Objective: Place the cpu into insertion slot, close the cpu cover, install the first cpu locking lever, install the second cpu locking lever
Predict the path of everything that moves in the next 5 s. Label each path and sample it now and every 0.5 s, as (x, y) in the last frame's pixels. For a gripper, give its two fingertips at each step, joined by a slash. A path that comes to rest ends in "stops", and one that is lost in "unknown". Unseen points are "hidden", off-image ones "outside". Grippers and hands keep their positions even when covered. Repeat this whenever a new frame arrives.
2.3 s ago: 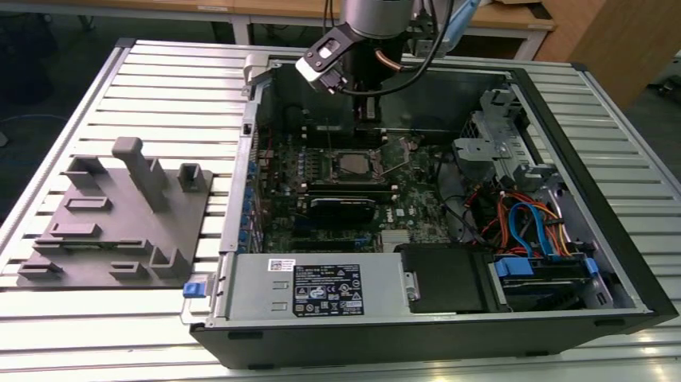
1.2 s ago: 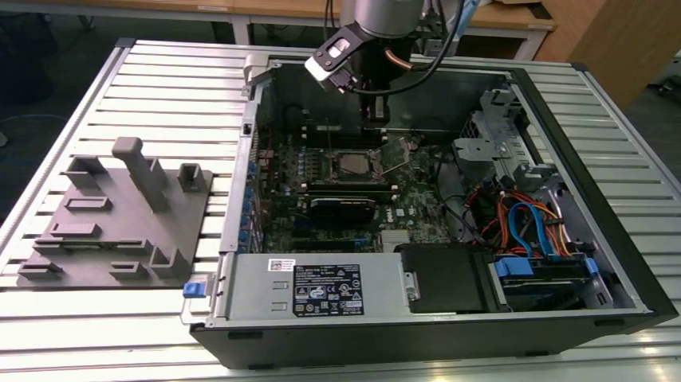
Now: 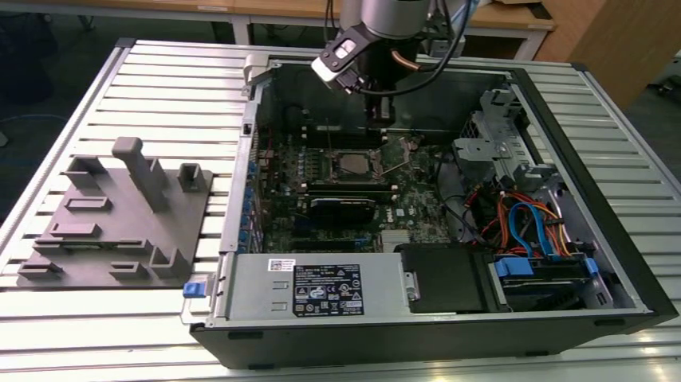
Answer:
gripper: (369, 146)/(369, 146) (372, 147)/(372, 146) (374, 147)/(374, 146) (375, 147)/(375, 146) (376, 147)/(376, 146) (377, 147)/(377, 147) (378, 147)/(378, 147) (378, 147)/(378, 147) (380, 147)/(380, 147) (384, 147)/(383, 147) (387, 149)/(387, 149)

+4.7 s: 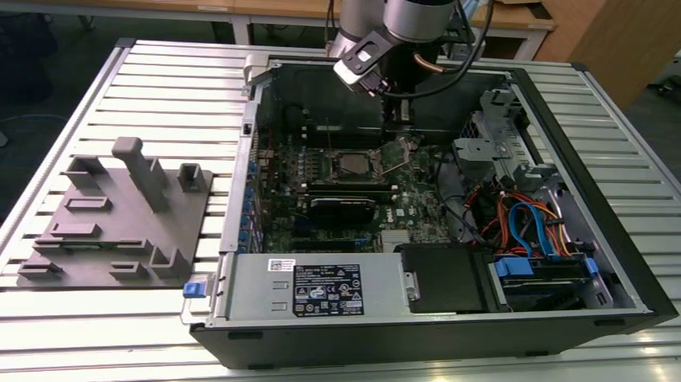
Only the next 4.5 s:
gripper: (385, 148)/(385, 148) (389, 150)/(388, 150) (394, 152)/(394, 152) (396, 152)/(396, 152) (396, 152)/(396, 152) (396, 152)/(396, 152) (401, 152)/(401, 152) stops

